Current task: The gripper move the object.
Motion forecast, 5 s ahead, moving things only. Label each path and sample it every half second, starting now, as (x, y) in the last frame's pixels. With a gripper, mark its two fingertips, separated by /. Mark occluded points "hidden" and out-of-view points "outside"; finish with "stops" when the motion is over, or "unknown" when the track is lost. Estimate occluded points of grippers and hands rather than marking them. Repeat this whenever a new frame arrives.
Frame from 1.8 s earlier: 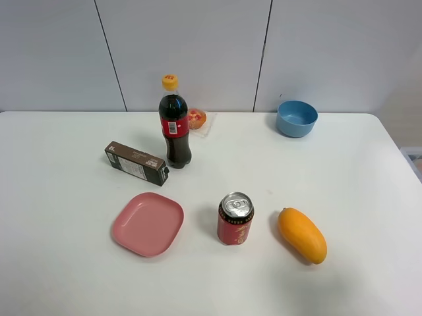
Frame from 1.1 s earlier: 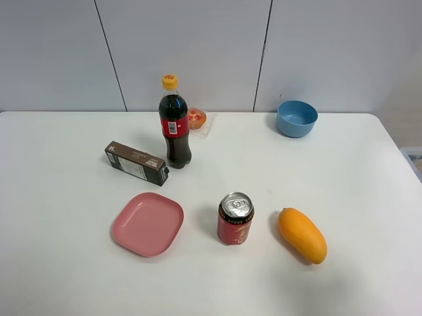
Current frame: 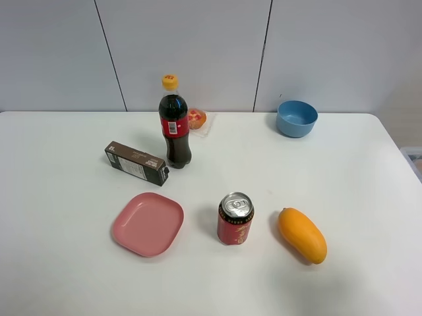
black robot gripper: outside outside outside outside (231, 151)/(268, 115) (218, 182)/(257, 141) (210, 210)/(248, 166) (210, 224)/(246, 180) (213, 228)/(246, 183) (215, 226)/(248, 182) (216, 243)/(247, 199)

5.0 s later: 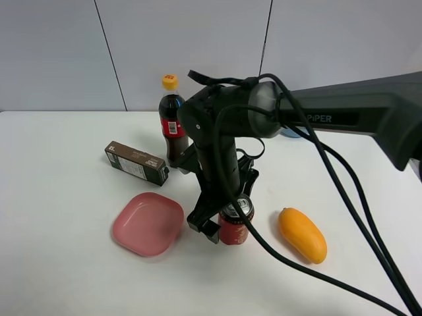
red drink can: (235, 219) (235, 219) (235, 219) (235, 219) (235, 219) (235, 219) (236, 219) (246, 204) (275, 178) (308, 151) (317, 129)
black robot gripper: (216, 243)/(247, 199) (217, 246)/(247, 202) (216, 237)/(248, 193) (231, 250)/(262, 205) (229, 244)/(257, 205) (226, 238)/(251, 205) (229, 234)/(250, 208) (238, 219)/(258, 193) (265, 190)/(288, 170) (296, 160)/(323, 145) (303, 136)/(331, 126)

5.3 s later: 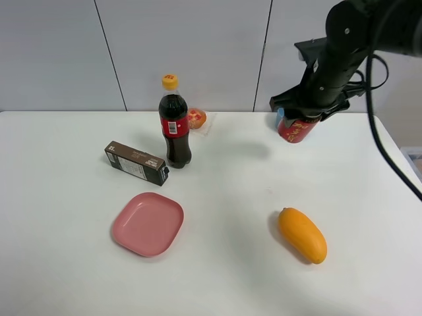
red drink can: (300, 121) (262, 126) (241, 129) stops
black robot gripper: (288, 127)/(315, 119) (251, 131)/(276, 125) (230, 134)/(254, 128) (232, 135)/(256, 128) (230, 136)/(260, 126) (228, 127)/(266, 116) (231, 103)/(272, 92) (254, 14)/(312, 5) outside outside outside

